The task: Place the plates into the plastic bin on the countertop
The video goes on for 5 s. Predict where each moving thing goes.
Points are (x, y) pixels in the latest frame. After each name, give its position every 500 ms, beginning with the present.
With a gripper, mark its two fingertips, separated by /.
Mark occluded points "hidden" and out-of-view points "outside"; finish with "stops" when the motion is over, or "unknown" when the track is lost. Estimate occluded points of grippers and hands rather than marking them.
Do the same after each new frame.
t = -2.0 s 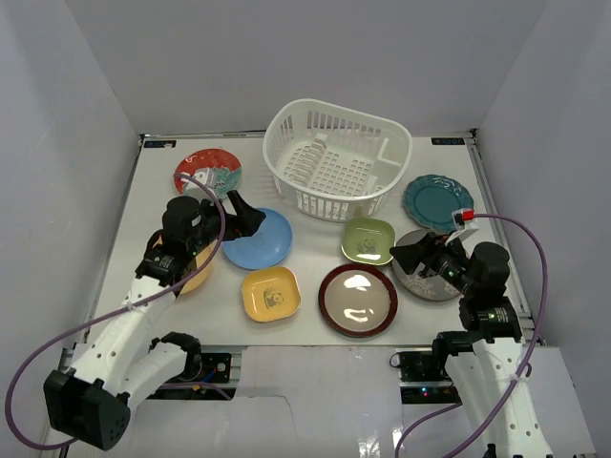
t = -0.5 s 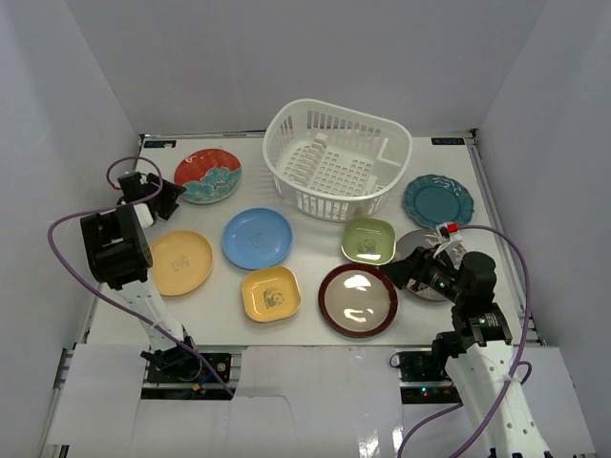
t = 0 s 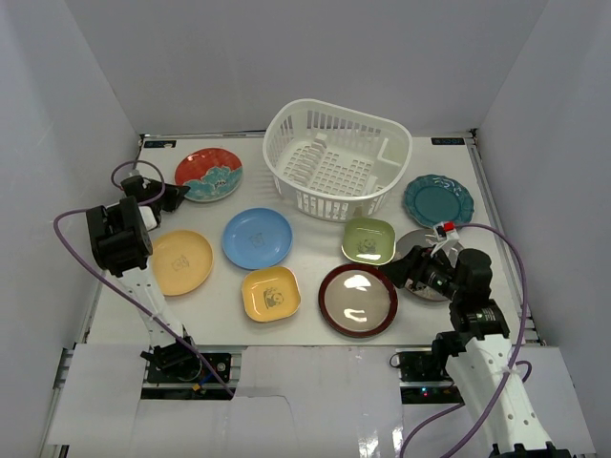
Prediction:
red and teal floral plate: (208, 175) (210, 183) (226, 154) (287, 196) (304, 204) (309, 176) (329, 161) (332, 171) stops
robot's left gripper: (187, 190)/(187, 189) (188, 195)/(188, 195) (178, 162)/(178, 162) (253, 201)/(253, 201) (267, 209)/(268, 208) (258, 204)/(273, 204) (248, 216)/(271, 218) (248, 219)/(272, 221) (249, 220)/(272, 221) (255, 221)/(277, 226) (264, 225)/(284, 233)
robot's right gripper: (379, 266)/(392, 265) (374, 264)/(388, 262) (369, 235)/(385, 230) (330, 204)/(347, 201) (334, 196)/(334, 196) (338, 160)/(338, 160) (358, 146)/(359, 146) (346, 155)/(364, 162) (368, 142)/(390, 146) (460, 223)/(471, 237) (476, 245)/(489, 267)

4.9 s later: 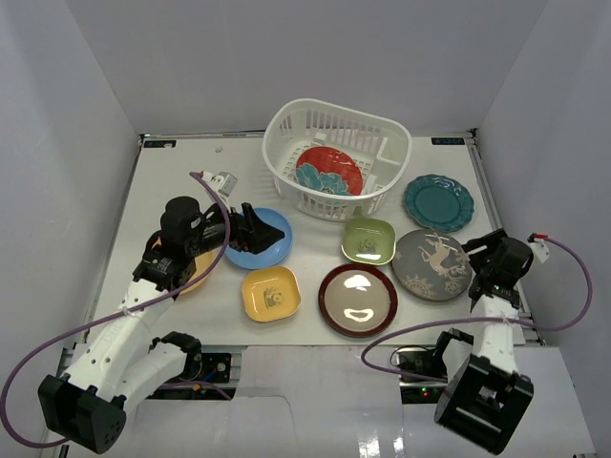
grey reindeer plate: (432, 264) (432, 264) (426, 261) (428, 247) (417, 216) (372, 178) (332, 147) (323, 159) (327, 171) stops
robot's right gripper: (473, 241)/(486, 262) (457, 267)/(469, 290) (452, 277)/(454, 280) (461, 264)/(461, 264) (466, 227)/(466, 227) (422, 176)/(422, 176) (362, 131)/(362, 131) (351, 148)/(353, 149) (341, 149)/(367, 153) (426, 172)/(429, 174) (450, 223)/(456, 240)

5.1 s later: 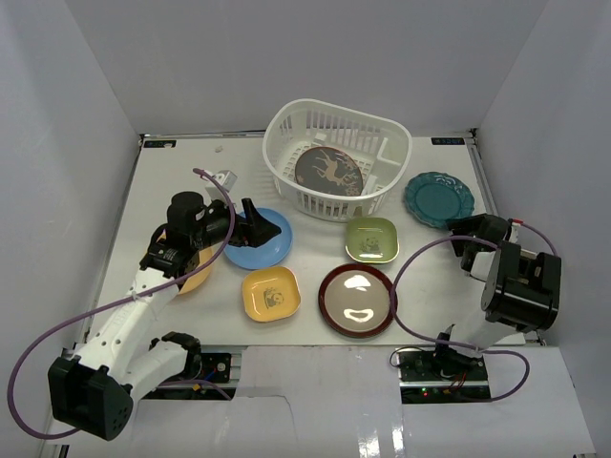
teal scalloped plate: (439, 200) (440, 200) (460, 150) (351, 132) (325, 153) (333, 169) (337, 170) (338, 171) (338, 171) (338, 171) hidden
beige plate with dark red rim: (357, 300) (357, 300) (357, 300) (357, 300) (357, 300) (357, 300) (357, 300) (357, 300) (349, 300) (345, 283) (324, 181)
robot's left gripper: (258, 225)/(280, 229) (259, 226)/(281, 229) (256, 223)/(278, 227) (256, 223)/(278, 227) (257, 223)/(278, 227) (254, 221)/(277, 225) (251, 234)/(274, 236) (249, 249)/(271, 254) (249, 248)/(271, 255) (246, 246)/(269, 252) (233, 246)/(260, 247)
robot's right gripper: (448, 220)/(452, 234) (450, 218)/(450, 219) (471, 175)/(472, 175) (358, 136)/(358, 136) (345, 149)/(352, 153) (341, 159)/(366, 162) (370, 200)/(383, 200) (382, 284)/(403, 289) (381, 308)/(381, 309) (384, 300)/(384, 300) (358, 164)/(358, 164)

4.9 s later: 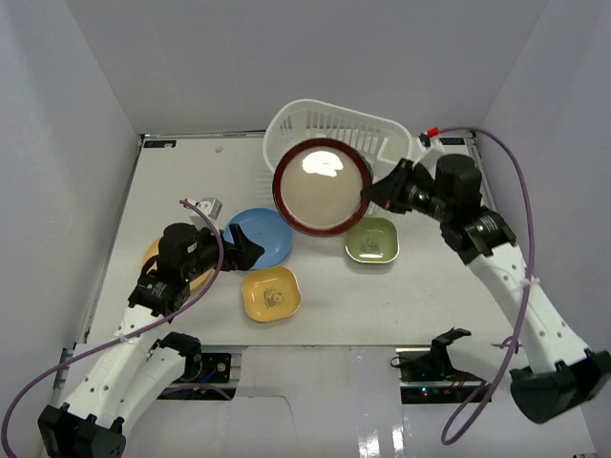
beige plate with dark red rim: (323, 187) (332, 150) (329, 154) (335, 158) (340, 160) stops
blue round plate: (257, 239) (257, 239) (257, 239) (257, 239) (257, 239) (257, 239) (258, 238) (270, 238) (281, 238) (281, 238) (274, 241)
robot's left gripper: (237, 245)/(263, 248) (219, 248)/(248, 242) (200, 261)/(226, 243) (186, 269)/(213, 249) (185, 271)/(213, 256) (188, 271)/(210, 260) (197, 267)/(206, 264) (198, 263)/(198, 263) (200, 245)/(200, 245) (206, 241)/(206, 241) (209, 240)/(209, 240)
robot's right gripper: (363, 189)/(363, 189) (361, 153)/(361, 153) (348, 154)/(362, 160) (342, 146)/(354, 147) (291, 241)/(308, 233) (286, 236)/(304, 236) (276, 221)/(284, 222) (280, 237)/(297, 238) (282, 239)/(299, 239) (295, 231)/(316, 232) (309, 242)/(309, 242)

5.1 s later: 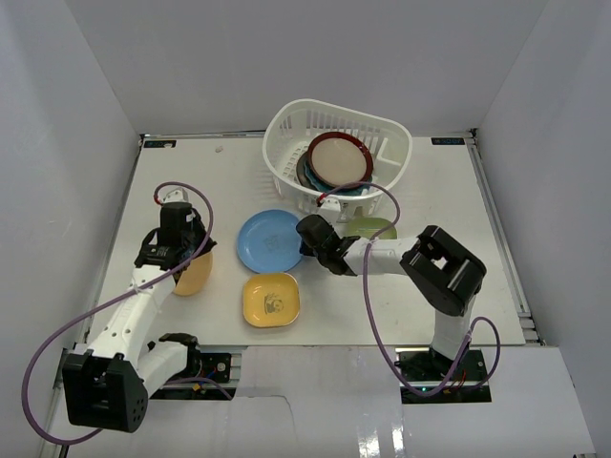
blue round plate: (272, 241) (241, 218) (269, 161) (300, 147) (324, 142) (333, 152) (341, 162) stops
orange round plate: (183, 260) (174, 255) (174, 255) (175, 255) (177, 256) (178, 256) (179, 255) (217, 225) (289, 167) (341, 134) (344, 154)
robot's left gripper: (208, 239)/(208, 239) (198, 233)/(198, 233) (199, 233)/(199, 233) (201, 234)/(201, 234) (202, 234)/(202, 234) (203, 234)/(203, 234) (204, 234)/(204, 234) (234, 210)/(234, 210) (335, 148)/(335, 148) (369, 151)/(369, 151) (360, 141)/(379, 154)
robot's right gripper: (304, 239)/(304, 239) (275, 207)/(275, 207) (308, 155)/(308, 155) (359, 125)/(359, 125) (358, 139)/(358, 139) (365, 153)/(366, 153) (357, 151)/(372, 155) (342, 166)/(359, 167) (369, 223)/(369, 223) (374, 245)/(374, 245) (377, 247)/(379, 247)

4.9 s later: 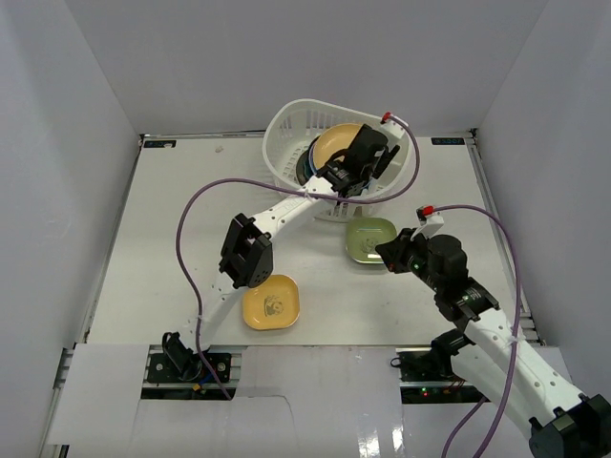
green square plate: (371, 240) (371, 240) (371, 240) (368, 245) (357, 197) (346, 160) (350, 160) stops
yellow square plate: (271, 302) (271, 302) (271, 302) (271, 302) (271, 297) (276, 276) (303, 208) (348, 152) (356, 154) (354, 160) (353, 160)
robot's left gripper: (360, 146)/(378, 157) (304, 165)/(328, 173) (225, 286)/(249, 278) (227, 311)/(250, 302) (241, 306)/(248, 303) (246, 298)/(246, 298) (273, 212)/(273, 212) (324, 149)/(324, 149) (335, 153)/(335, 153) (319, 143)/(349, 145) (248, 163)/(282, 167)
robot's right gripper: (377, 246)/(377, 246) (378, 250)/(390, 251) (389, 249)/(406, 252) (394, 250)/(394, 250) (389, 220)/(389, 220) (369, 149)/(369, 149) (365, 151)/(380, 153) (387, 229)/(387, 229) (388, 237)/(388, 237) (387, 240)/(392, 239) (394, 221)/(421, 219)

